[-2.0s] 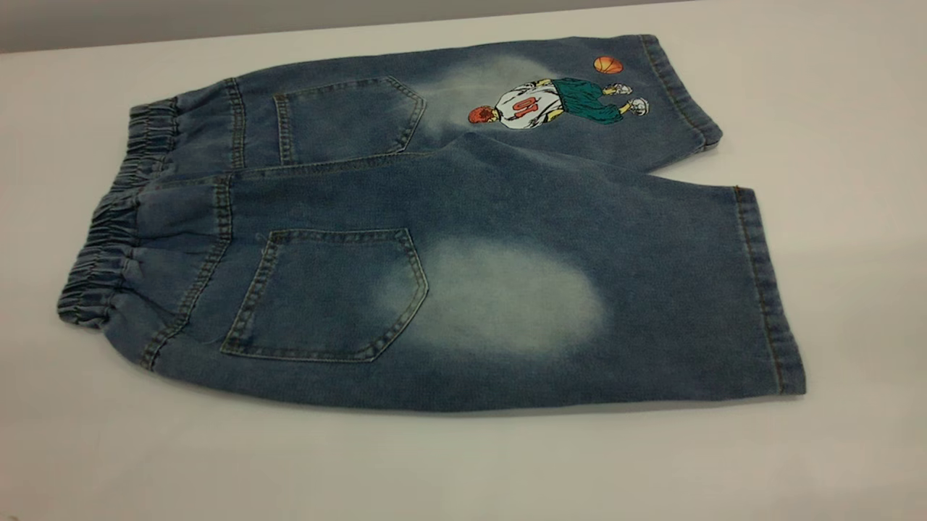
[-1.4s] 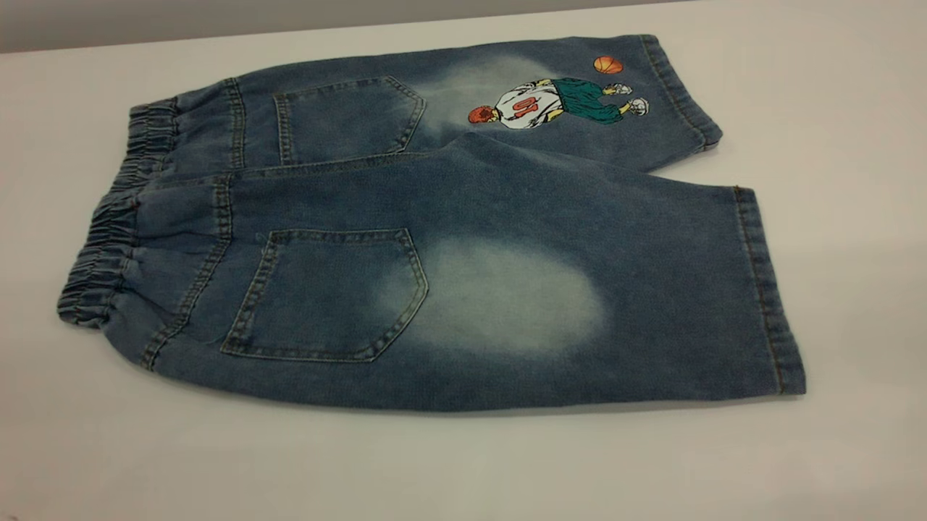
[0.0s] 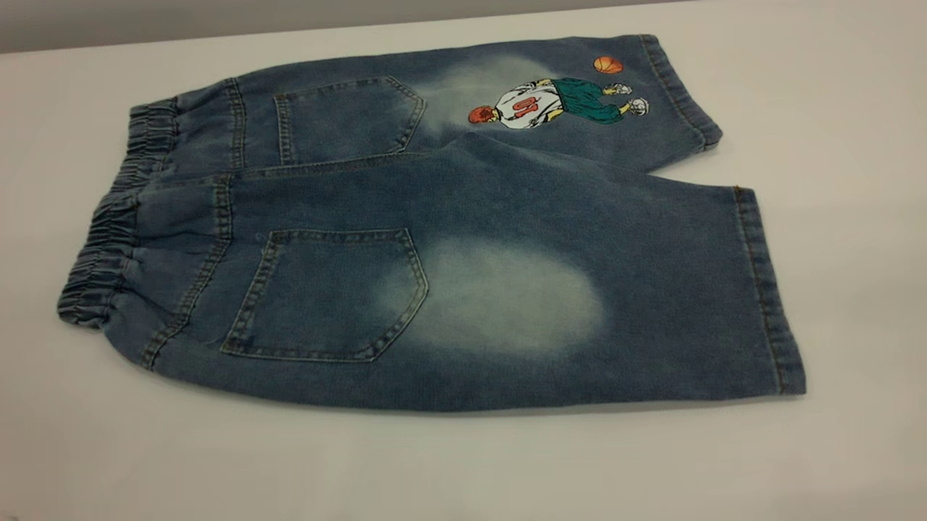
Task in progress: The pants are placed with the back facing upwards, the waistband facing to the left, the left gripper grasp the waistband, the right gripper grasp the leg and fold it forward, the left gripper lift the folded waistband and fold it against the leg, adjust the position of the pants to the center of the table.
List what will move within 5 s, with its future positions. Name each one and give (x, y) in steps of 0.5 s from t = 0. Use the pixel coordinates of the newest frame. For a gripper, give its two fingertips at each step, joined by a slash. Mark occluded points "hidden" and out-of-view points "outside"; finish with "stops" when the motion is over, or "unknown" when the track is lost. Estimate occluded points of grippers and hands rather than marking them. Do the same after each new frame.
left gripper: outside outside (16, 197)/(0, 217) (80, 229)/(9, 250) (119, 271)/(38, 290) (133, 298)/(63, 315) (125, 296)/(85, 305) (109, 241)/(81, 245) (116, 213)/(84, 217) (125, 211)/(93, 215) (127, 212)/(95, 216)
right gripper: outside outside (886, 59)/(926, 104) (815, 99)/(913, 144) (807, 92)/(903, 135) (806, 99)/(901, 145) (793, 132)/(886, 186) (766, 253)/(857, 308) (709, 371)/(790, 428) (686, 400)/(753, 452) (681, 384)/(737, 423)

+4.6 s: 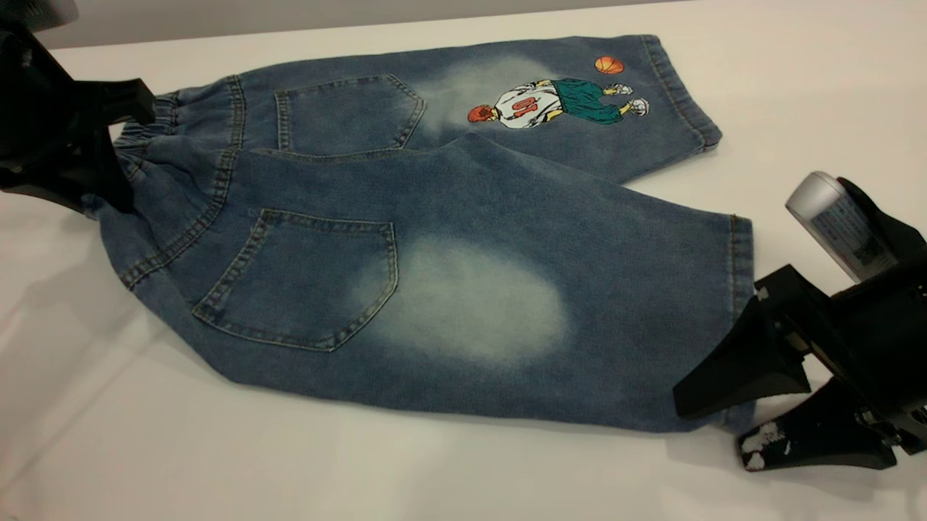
blue denim pants: (439, 233) (438, 232) (437, 230) (428, 229) (416, 246) (406, 260) (406, 260) (405, 261) (400, 263) (397, 263) (393, 261)
left gripper: (127, 210)/(96, 214) (127, 213)/(95, 217) (126, 217)/(94, 220) (102, 212)/(68, 215) (60, 228)/(28, 231) (45, 258)/(13, 258) stops
right gripper: (681, 407)/(743, 457) (681, 376)/(735, 410) (682, 344)/(727, 363) (683, 317)/(728, 325) (765, 221)/(787, 235) (775, 277)/(801, 291) (720, 406)/(790, 420) (709, 386)/(795, 399) (663, 401)/(740, 422) (659, 409)/(716, 421) (692, 384)/(722, 382)

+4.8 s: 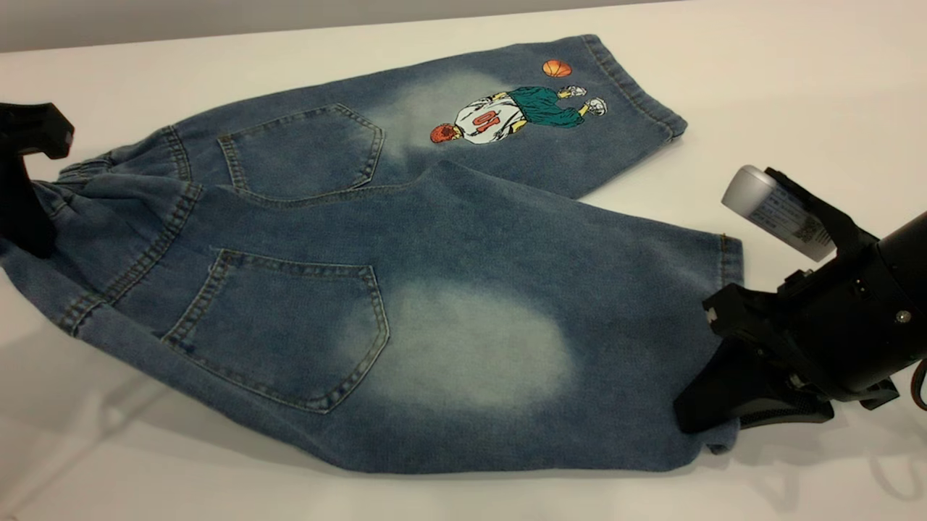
blue denim pants: (397, 263) (389, 258) (381, 252) (373, 246) (367, 179) (353, 122) (319, 144) (303, 142) (296, 132) (285, 130) (246, 170)
left gripper: (46, 256)/(14, 255) (50, 251)/(19, 249) (53, 247)/(24, 244) (56, 242)/(29, 239) (53, 169)/(29, 171) (45, 119)/(25, 127) (25, 144)/(8, 151) (17, 145)/(1, 153) (10, 141)/(0, 148) outside outside
right gripper: (682, 421)/(713, 418) (703, 343)/(732, 342) (723, 265)/(751, 266) (744, 187)/(770, 190) (674, 93)/(696, 97) (603, 19)/(621, 27) (562, 48)/(582, 56) (530, 43)/(553, 52) (517, 25)/(540, 35) (505, 21)/(539, 46) (487, 25)/(553, 56)

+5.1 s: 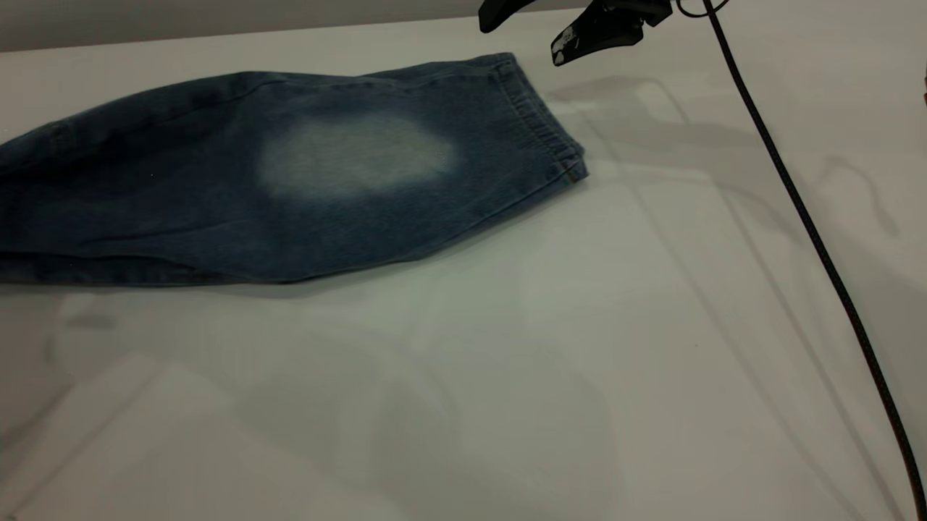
blue denim pants: (239, 178) (215, 182) (212, 181) (211, 181) (211, 181) (211, 181) (216, 180) (244, 177) (282, 170) (306, 161) (322, 144)
left gripper: outside outside (12, 78)/(0, 104) outside outside outside outside (10, 206)/(2, 221) (31, 188)/(18, 199) (45, 97)/(31, 106) (113, 9)/(94, 14)
right gripper: (484, 26)/(556, 58) (488, 34)/(553, 63) (489, 41)/(555, 69) (487, 52)/(552, 78) (486, 53)/(551, 79) (485, 53)/(551, 79) (485, 54)/(550, 80) (481, 58)/(546, 86) (444, 76)/(508, 102) (342, 107)/(410, 126) (268, 145)/(334, 164)

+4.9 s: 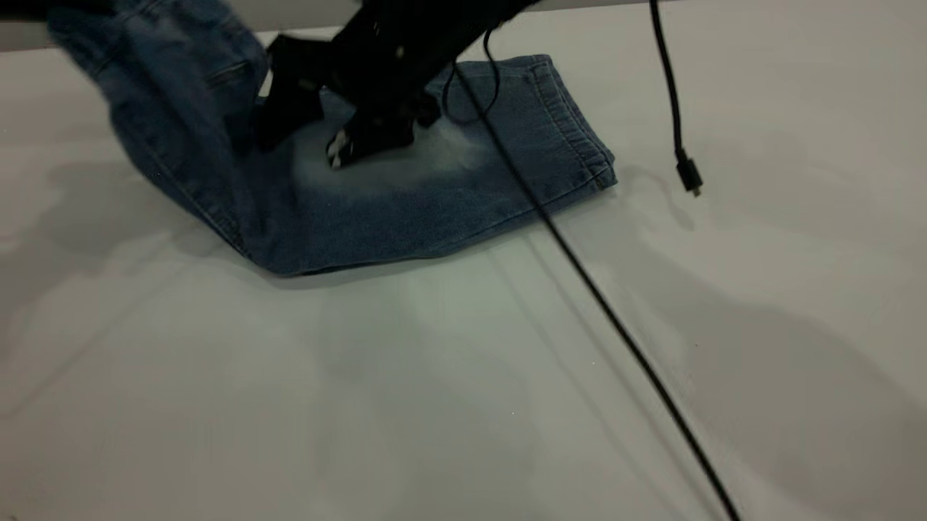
blue denim pants: (316, 145) (357, 138) (365, 135) (393, 128) (408, 133) (422, 139) (445, 146) (464, 152) stops
left gripper: (113, 9)/(94, 14) outside outside outside outside outside outside (514, 55)/(495, 64) outside outside outside
right gripper: (265, 143)/(333, 161) (281, 155)/(336, 180) (305, 103)/(368, 116) (389, 165)/(447, 154) outside outside outside outside outside outside (427, 77)/(487, 54)

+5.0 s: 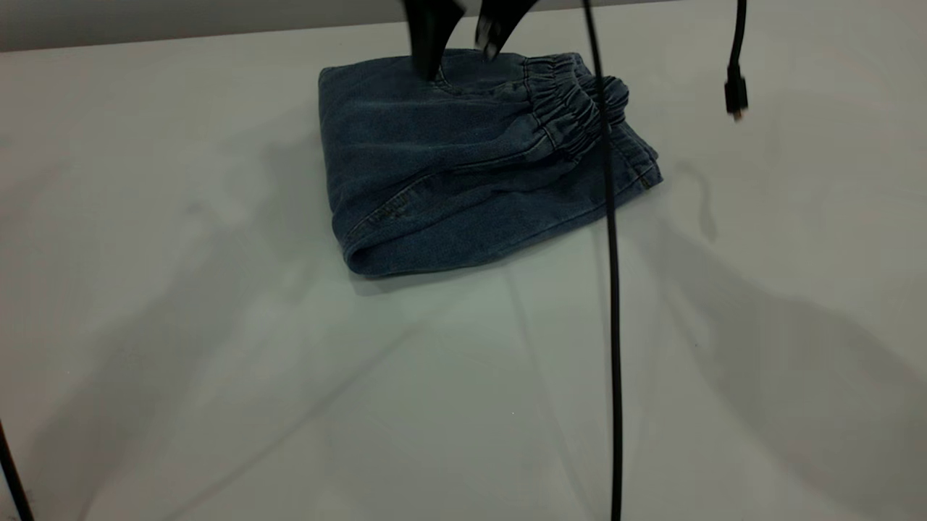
blue denim pants: (466, 155) (457, 166) (447, 178) (437, 188) stops
right gripper: (427, 77)/(487, 54) (416, 114)/(481, 98) (405, 151)/(475, 142) (393, 181)/(468, 178) (369, 90)/(448, 90) outside outside outside outside outside outside

